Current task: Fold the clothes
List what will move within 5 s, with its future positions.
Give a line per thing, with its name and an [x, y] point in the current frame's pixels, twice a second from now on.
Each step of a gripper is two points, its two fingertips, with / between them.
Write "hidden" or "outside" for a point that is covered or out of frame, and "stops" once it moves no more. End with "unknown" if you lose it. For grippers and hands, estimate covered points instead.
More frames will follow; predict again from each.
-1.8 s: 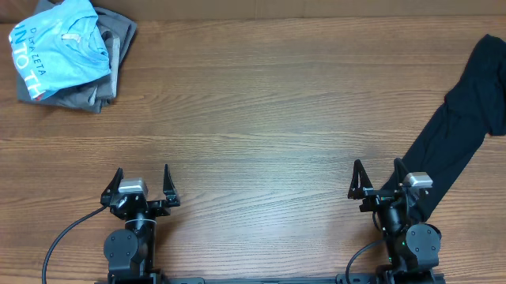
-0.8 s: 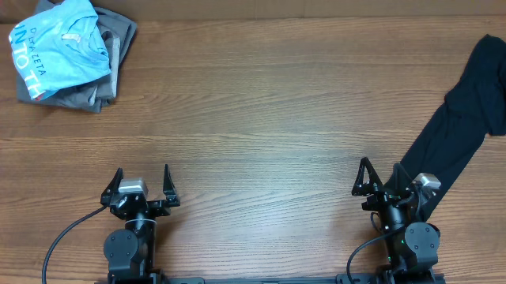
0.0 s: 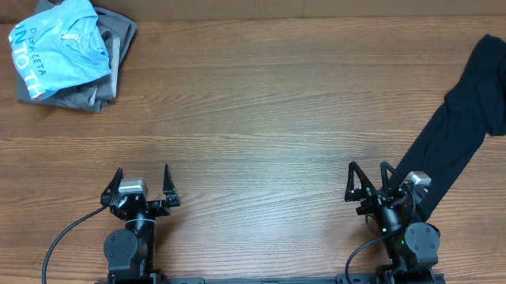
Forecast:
black T-shirt: [459, 133] [459, 133] [459, 133] [459, 133] [459, 133] [459, 133] [459, 133] [459, 133] [459, 133] [452, 130] [396, 111]
robot's right gripper: [352, 164]/[382, 164] [370, 155]/[410, 147] [451, 64]/outside [477, 71]/outside [452, 86]/[491, 96] [444, 91]/[480, 103] [449, 93]/[470, 100] [456, 95]/[464, 98] [462, 88]/[462, 88] [448, 75]/[448, 75] [325, 28]/[325, 28]

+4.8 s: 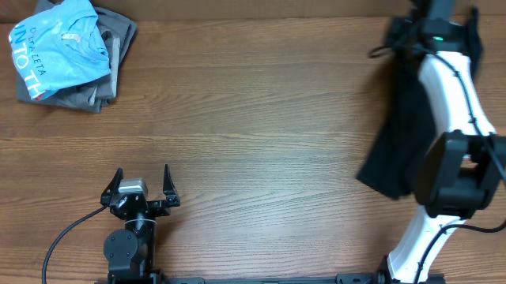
black T-shirt: [425, 110] [352, 114] [279, 118] [236, 121] [236, 121] [236, 120] [236, 120] [237, 119] [256, 107] [276, 99] [276, 99]
robot's right gripper: [390, 29]/[390, 29] [226, 61]/[226, 61] [194, 86]/[227, 79] [274, 45]/[302, 49] [270, 74]/[285, 77] [267, 82]/[283, 86] [267, 82]/[275, 84] [271, 83]/[271, 83] [315, 15]/[315, 15] [352, 29]/[382, 43] [357, 15]/[393, 31]

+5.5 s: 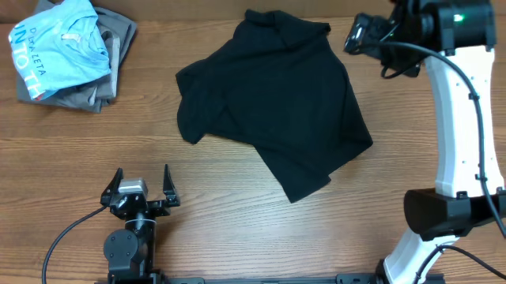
black T-shirt: [276, 99] [276, 99] [276, 99] [276, 99] [276, 99] [276, 99] [276, 99] [276, 99] [275, 98] [273, 98] [255, 99]
robot's left gripper: [122, 170]/[165, 165] [127, 165]/[168, 161] [138, 141]/[180, 144] [165, 119]/[198, 114] [173, 126]/[206, 122] [203, 96]/[236, 108] [203, 94]/[234, 107] [201, 96]/[232, 109] [210, 100]/[215, 103] [202, 92]/[202, 92] [182, 88]/[185, 89]
robot's right gripper: [347, 48]/[388, 63] [341, 79]/[388, 90] [352, 87]/[395, 102] [358, 98]/[397, 114] [352, 94]/[390, 110] [350, 99]/[388, 116] [346, 99]/[384, 116] [346, 99]/[384, 116] [346, 99]/[384, 117] [346, 128]/[385, 147] [280, 155]/[319, 157]

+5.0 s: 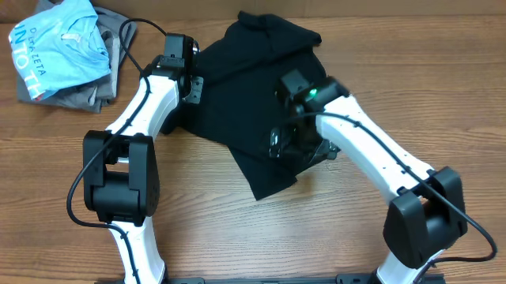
black T-shirt: [255, 99] [255, 99] [255, 99] [255, 99] [256, 96] [263, 91] [263, 91] [264, 91] [269, 83] [270, 73] [268, 120]
robot's left gripper: [182, 88]/[185, 89] [181, 89]/[186, 90] [181, 90]/[186, 91] [181, 91]/[185, 92] [176, 76]/[179, 76] [180, 65]/[202, 70] [203, 101]/[224, 100] [201, 103]/[214, 101] [194, 86]/[195, 86] [127, 8]/[127, 8] [46, 45]/[47, 45]
robot's right gripper: [280, 155]/[319, 157] [273, 172]/[303, 166] [277, 180]/[299, 176] [287, 179]/[287, 179] [299, 146]/[299, 146] [332, 135]/[332, 135] [331, 134]/[331, 134] [331, 133]/[331, 133] [339, 111]/[339, 111] [394, 51]/[394, 51] [463, 48]/[463, 48]

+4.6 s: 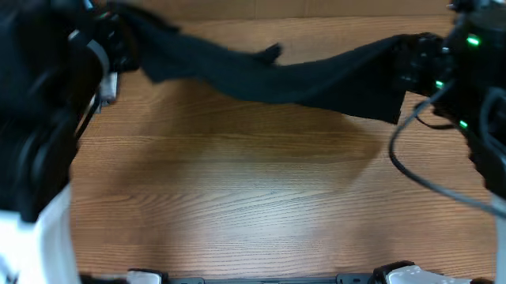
black T-shirt: [270, 71] [268, 132] [274, 144] [265, 57] [264, 29] [277, 66] [287, 94] [295, 119] [299, 126] [300, 124] [301, 122]
robot's left gripper: [107, 12]/[107, 12] [46, 44]/[46, 44] outside outside [119, 31]/[119, 31] [150, 82]/[150, 82] [167, 150]/[167, 150] [179, 200]/[179, 200] [184, 197]/[185, 197] [196, 149]/[196, 149] [197, 126]/[198, 126]
robot's right gripper: [405, 45]/[405, 45] [472, 52]/[472, 52] [401, 3]/[401, 3] outside [427, 29]/[427, 29] [419, 96]/[419, 96] [431, 120]/[431, 120] [456, 148]/[456, 148] [444, 167]/[444, 167] [433, 152]/[434, 152] [420, 139]/[420, 139]

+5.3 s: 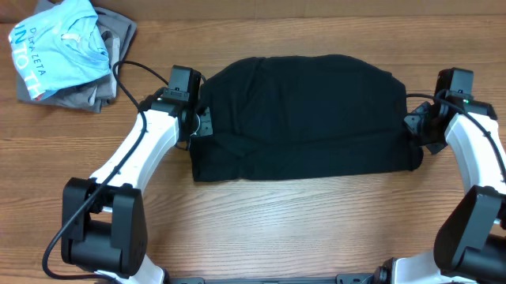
black T-shirt: [302, 121] [302, 121] [302, 121] [299, 122] [292, 125] stops
robot's left gripper: [197, 128]/[199, 127] [175, 120]/[209, 117] [219, 155]/[219, 155] [212, 167]/[212, 167] [175, 166]/[175, 166] [147, 128]/[171, 119] [202, 159]/[232, 151] [208, 151]/[230, 144] [216, 137]/[229, 133] [220, 110]/[235, 107] [210, 100]/[231, 98]
robot's right gripper: [417, 134]/[417, 134] [403, 128]/[429, 152] [392, 141]/[398, 146] [384, 154]/[385, 156] [390, 170]/[390, 170] [404, 136]/[425, 158] [398, 134]/[421, 157] [398, 135]/[420, 158] [397, 136]/[420, 159] [397, 136]/[420, 159] [397, 134]/[417, 154]

